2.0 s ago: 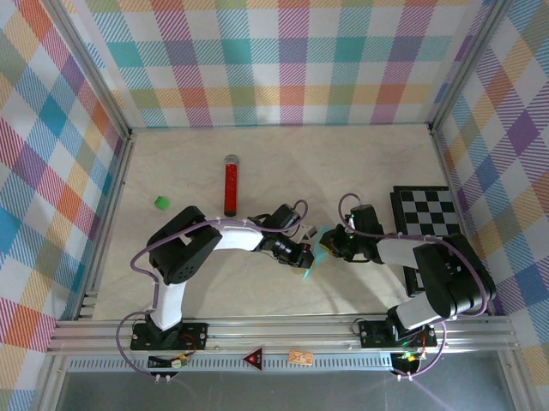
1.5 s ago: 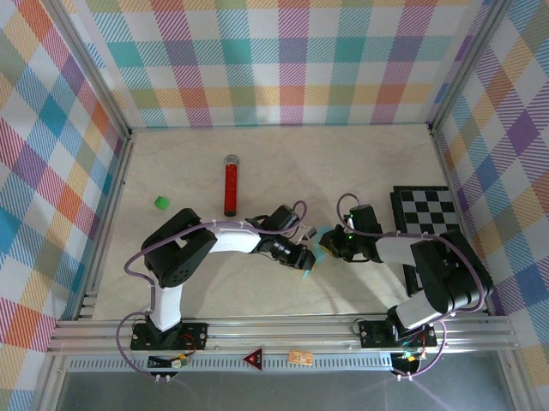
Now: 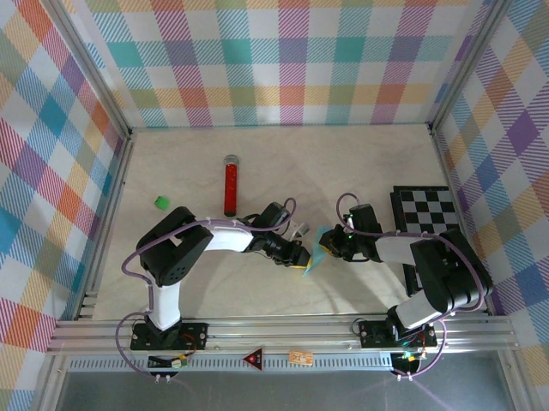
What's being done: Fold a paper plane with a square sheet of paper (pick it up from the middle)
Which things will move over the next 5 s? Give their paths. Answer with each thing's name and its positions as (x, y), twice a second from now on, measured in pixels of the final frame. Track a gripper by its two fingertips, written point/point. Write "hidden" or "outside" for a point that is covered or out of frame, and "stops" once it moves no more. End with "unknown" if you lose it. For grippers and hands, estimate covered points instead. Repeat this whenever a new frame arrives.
robot's left gripper: (309, 266)/(311, 266) (308, 270)/(308, 270) (305, 272)/(307, 273) (310, 258)/(310, 258) (321, 259)/(321, 259) (318, 263)/(318, 263) (308, 270)/(308, 270) (299, 276)/(299, 276) (317, 264)/(318, 264) (301, 277)/(301, 277) (305, 275)/(305, 275)

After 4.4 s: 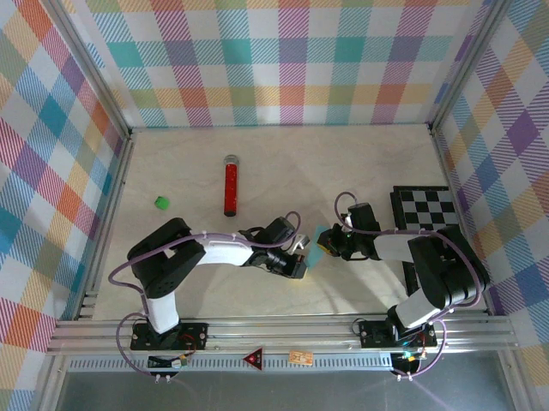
robot's left gripper: (304, 275)/(304, 275) (299, 279)/(299, 279) (309, 277)/(309, 277) (301, 276)/(301, 276) (314, 257)/(314, 257) (302, 264)/(302, 264) stops
robot's right gripper: (319, 243)/(321, 245) (319, 243)/(321, 245) (319, 243)/(321, 245) (319, 243)/(321, 245) (319, 243)/(321, 245) (322, 238)/(323, 238) (306, 248)/(307, 248) (316, 239)/(316, 240) (329, 230)/(330, 231) (315, 243)/(315, 244) (334, 235)/(334, 235)

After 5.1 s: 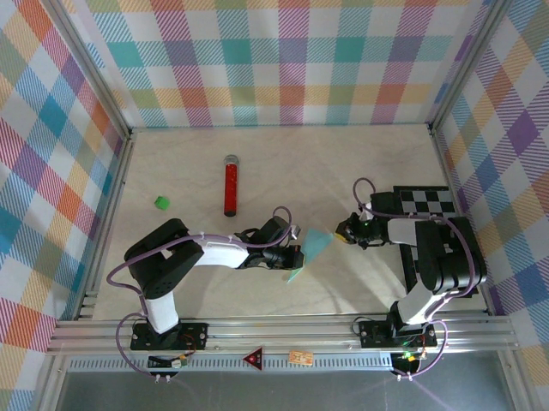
light blue folded paper: (310, 250) (309, 250) (309, 249) (309, 249) (309, 249) (309, 249) (308, 248) (308, 248) (308, 248) (308, 249) (300, 243)
robot's left gripper: (301, 263)/(301, 263) (301, 263)/(301, 263) (301, 263)/(301, 263) (301, 263)/(301, 263) (301, 262)/(301, 262) (314, 260)/(314, 260) (291, 275)/(291, 275) (288, 240)/(293, 239) (299, 241)/(304, 240) (303, 243)/(308, 242) (298, 235)/(298, 235)
robot's right gripper: (335, 234)/(336, 234) (316, 238)/(317, 238) (329, 240)/(329, 240) (332, 230)/(332, 231) (323, 242)/(324, 242) (324, 242)/(324, 243) (323, 242)/(323, 242) (324, 234)/(333, 241) (322, 247)/(328, 252) (318, 247)/(323, 250) (315, 236)/(323, 243)

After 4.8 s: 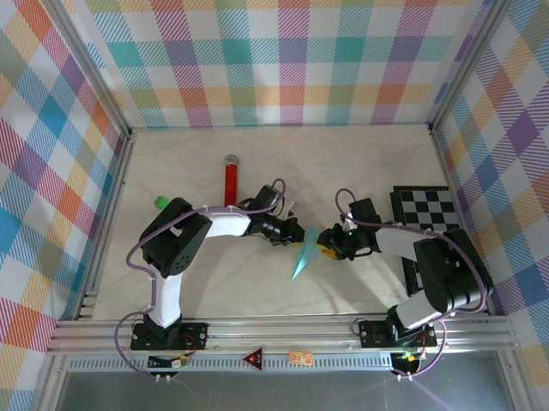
light blue folded paper: (308, 249) (287, 233) (284, 236) (281, 240) stops
robot's left gripper: (305, 241)/(306, 241) (284, 225)/(284, 225) (279, 230)/(279, 230) (273, 240)/(281, 240) (271, 247)/(283, 248) (272, 247)/(284, 248) (275, 248)/(285, 248) (272, 242)/(284, 243) (273, 245)/(284, 246) (272, 248)/(283, 249) (275, 249)/(282, 250)
robot's right gripper: (318, 245)/(324, 251) (303, 233)/(312, 240) (288, 238)/(294, 242) (289, 241)/(290, 242) stops

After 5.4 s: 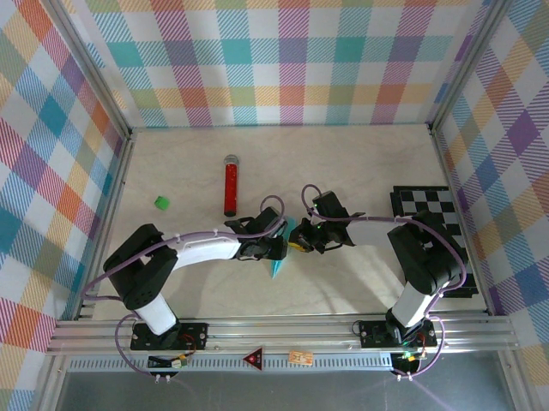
robot's left gripper: (275, 249)/(282, 250) (275, 251)/(281, 252) (277, 253)/(279, 254) (276, 243)/(277, 243) (275, 242)/(276, 242) (271, 245)/(275, 245) (269, 246)/(278, 246) (269, 248)/(281, 248) (272, 242)/(286, 241) (250, 225)/(276, 224) (174, 213)/(205, 205)
robot's right gripper: (289, 243)/(292, 244) (289, 243)/(292, 244) (289, 243)/(292, 245) (307, 229)/(317, 236) (322, 237)/(333, 245) (322, 238)/(333, 246) (321, 239)/(332, 248) (321, 236)/(332, 244) (324, 226)/(336, 232) (350, 204)/(374, 208) (370, 207)/(398, 208)

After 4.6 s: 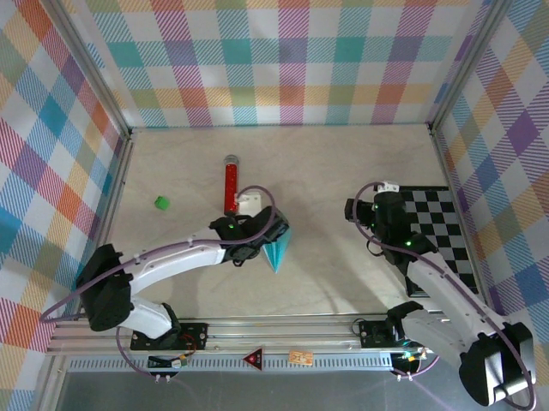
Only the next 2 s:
robot's left gripper: (236, 220)/(266, 220) (164, 214)/(195, 205) (158, 213)/(189, 208) (165, 206)/(195, 202) (166, 204)/(195, 200)
robot's right gripper: (355, 203)/(382, 205) (368, 204)/(396, 204) (364, 204)/(390, 203) (363, 199)/(391, 197) (363, 199)/(391, 197)

